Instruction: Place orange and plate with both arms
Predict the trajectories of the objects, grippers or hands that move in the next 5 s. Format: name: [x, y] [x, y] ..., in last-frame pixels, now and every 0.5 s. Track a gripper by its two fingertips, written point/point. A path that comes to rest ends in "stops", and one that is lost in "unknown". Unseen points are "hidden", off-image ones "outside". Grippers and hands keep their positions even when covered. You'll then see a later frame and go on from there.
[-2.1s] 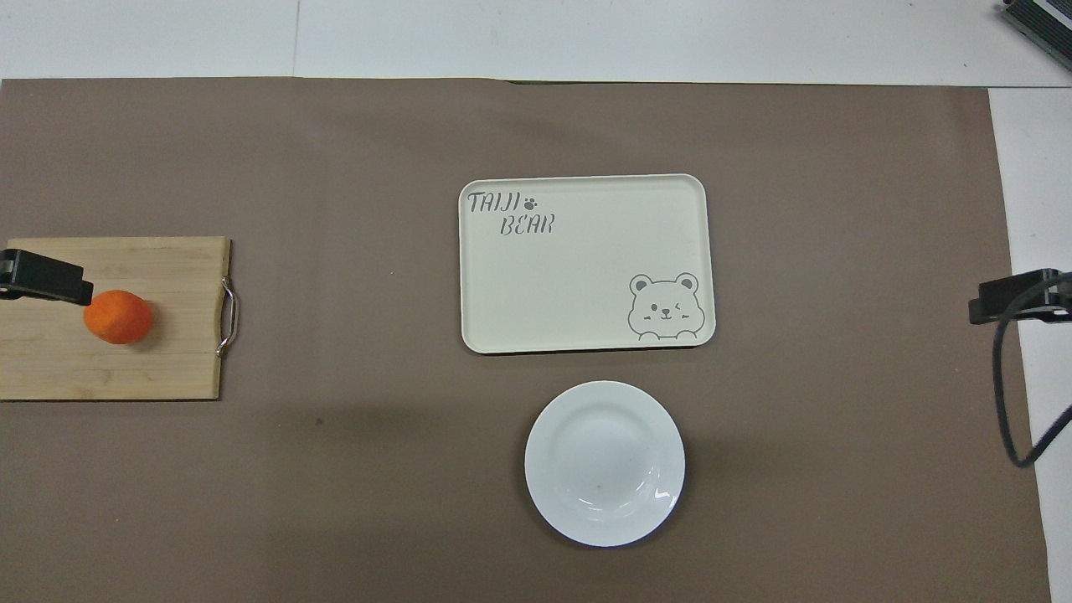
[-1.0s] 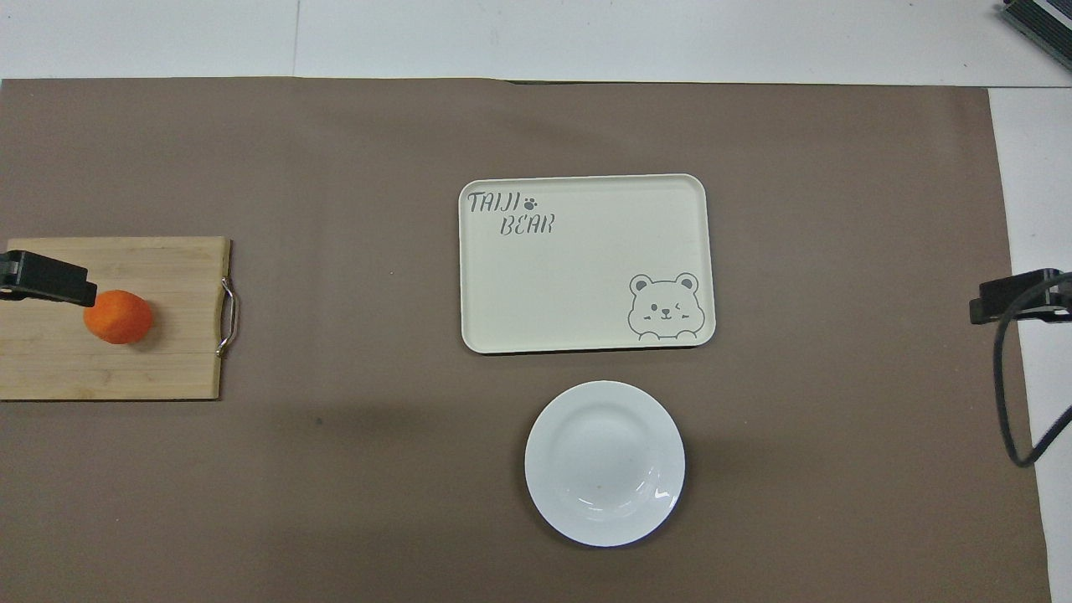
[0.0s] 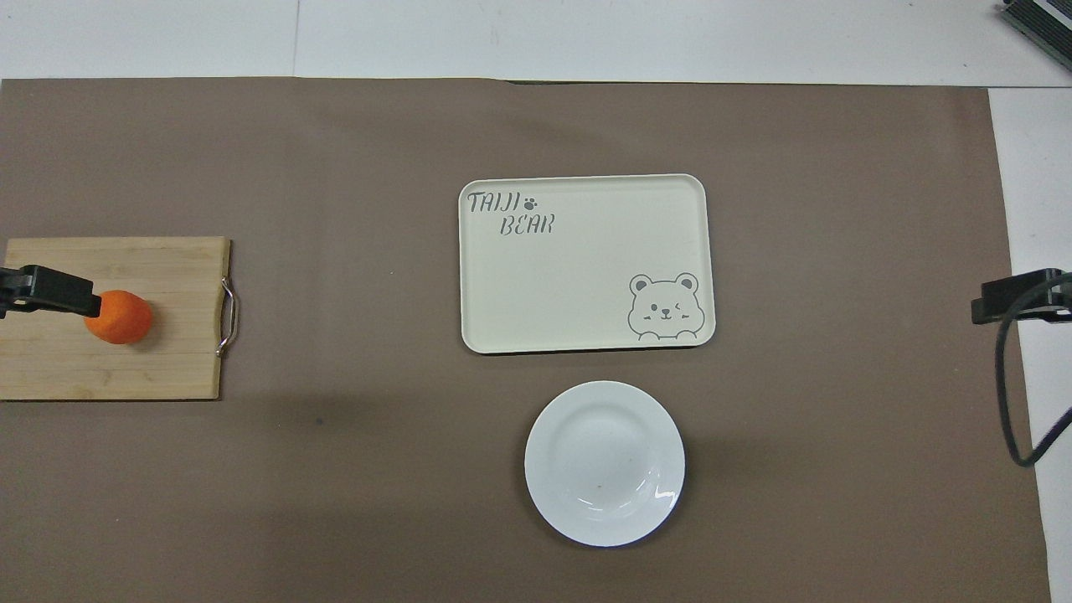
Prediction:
orange: [119, 317] [119, 317] [119, 317] [119, 317] [119, 317] [119, 317] [119, 317] [114, 317] [91, 304] [63, 269] [63, 254]
robot's left gripper: [90, 306]/[1, 308] [82, 290]/outside [72, 287]/outside [108, 288]/[39, 300] [128, 294]/[63, 305] [137, 301]/[75, 313] [149, 315]/[89, 327] [148, 321]/[101, 330] [123, 309]/[74, 316] [102, 276]/[46, 279] [108, 267]/[45, 265]

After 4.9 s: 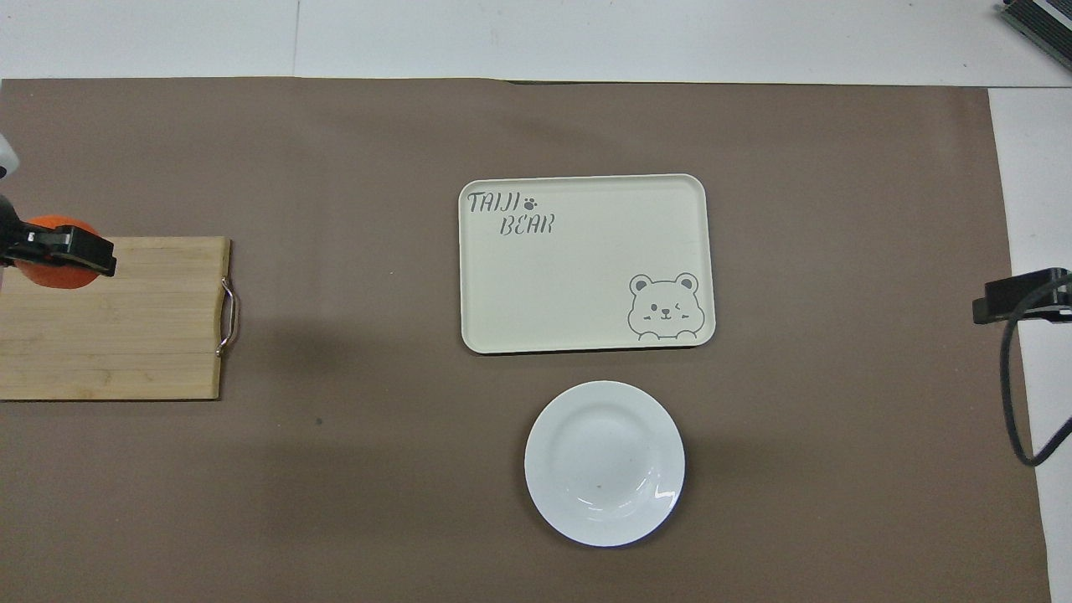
orange: [60, 253] [93, 264] [155, 292] [268, 334] [369, 360] hidden hidden hidden [603, 456] hidden [619, 439]
robot's left gripper: [106, 266]/[43, 264] [137, 279]/[71, 278] [195, 308]/[128, 300] [304, 354]/[242, 335] [428, 384]/[370, 362] [551, 416]/[498, 396] [593, 429]/[547, 408] [616, 462]/[572, 442] [624, 469]/[580, 448] [620, 459]/[562, 433] [581, 409]/[515, 390]
robot's right gripper: outside/[980, 311] outside/[980, 311] outside/[979, 311] outside/[980, 311] outside/[980, 311] outside/[979, 312] outside/[979, 314] outside/[979, 314] outside/[979, 314] outside/[979, 314] [1013, 339]/[935, 326]

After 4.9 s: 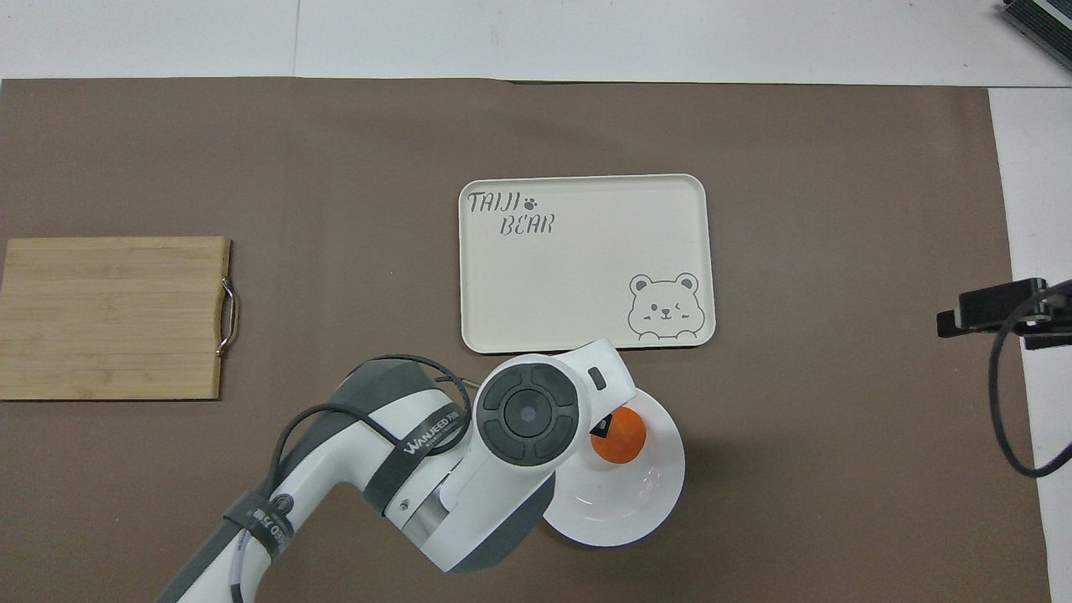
orange: [618, 435] [622, 464] [634, 477] [630, 474] [630, 472] [631, 472] [632, 472] [630, 472] [622, 473] [619, 461] [622, 409]
white plate: [605, 462] [605, 462] [605, 462] [605, 462] [605, 462] [605, 462] [605, 462] [603, 462] [601, 461] [598, 449] [600, 397]
robot's left gripper: [584, 414]/[519, 394] [473, 338]/[399, 334] [379, 295]/[305, 297] [283, 255]/[206, 256] [248, 250]/[171, 254] [162, 248]/[75, 250] [100, 275]/[5, 281] [92, 284]/outside [96, 294]/outside [95, 290]/outside [87, 290]/outside
robot's right gripper: [1025, 336]/[942, 323] [889, 359]/[838, 354] [820, 403]/[783, 404] [767, 452]/[739, 455] [734, 481]/[713, 487] [698, 475]/[676, 480] [680, 475]/[662, 479] [671, 476]/[663, 478] [666, 475]/[666, 476] [664, 469]/[663, 469] [669, 420]/[669, 419]

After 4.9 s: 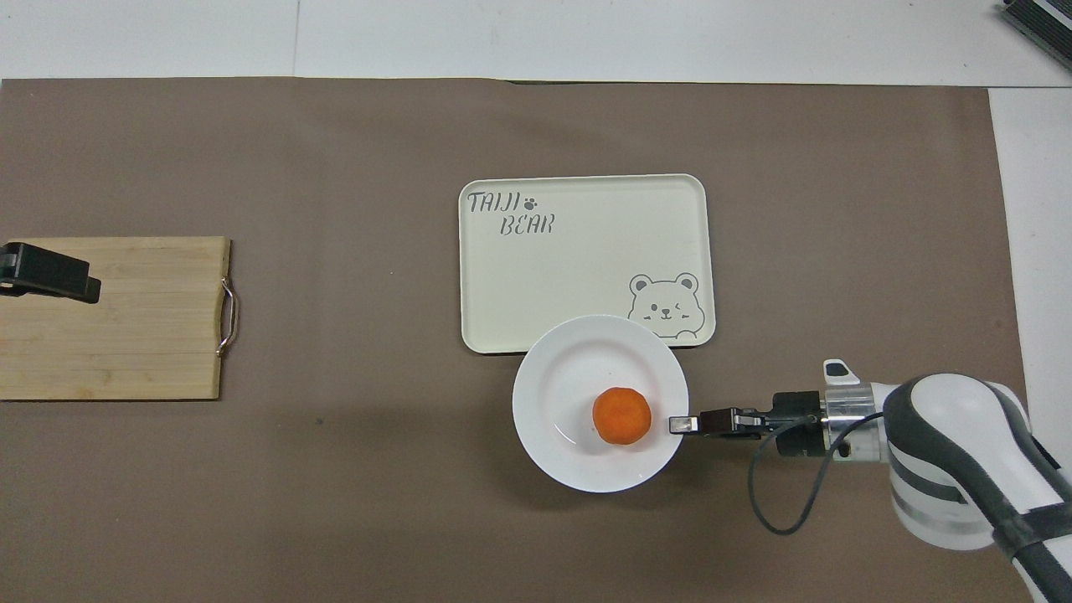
orange: [621, 415] [620, 346] [610, 256] [585, 240] [583, 263] [593, 278] stops
white plate: [600, 404] [600, 333] [591, 245] [571, 230] [567, 256] [575, 268] stops
robot's right gripper: [669, 425]/[668, 424] [671, 355]/[671, 354] [660, 272]/[659, 270] [628, 255]/[627, 254] [628, 283]/[627, 282] [639, 293]/[636, 291] [661, 293]/[641, 276] [743, 282]/[703, 267] [842, 291]/[788, 279] [957, 296]/[889, 289] [1049, 285]/[965, 272]

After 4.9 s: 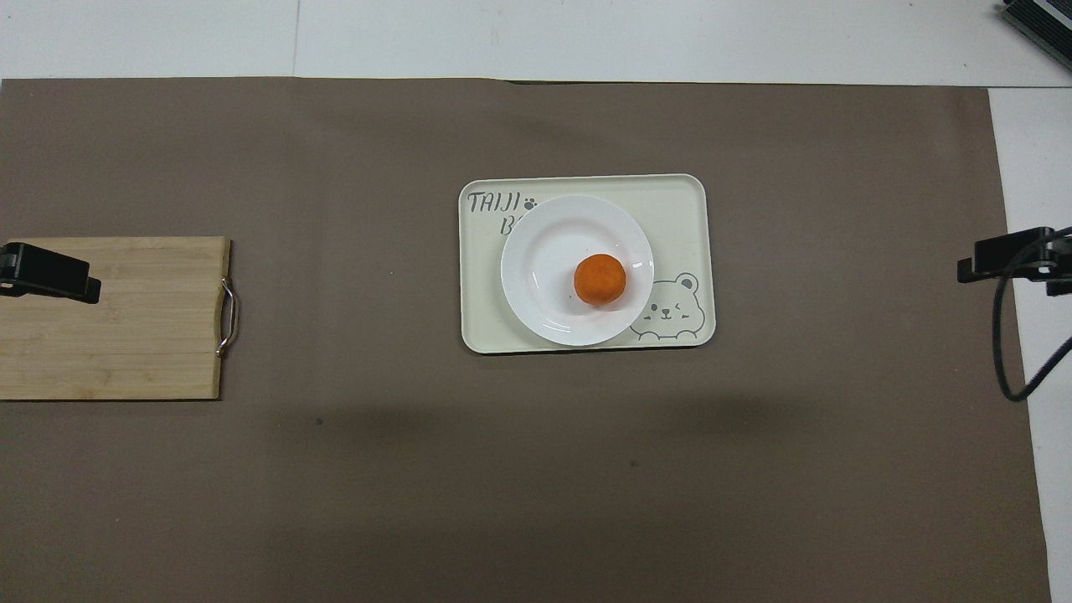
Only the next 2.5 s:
robot's right gripper: [1043, 284]/[961, 271] outside/[1018, 281] outside/[1007, 288] outside/[984, 298] stops

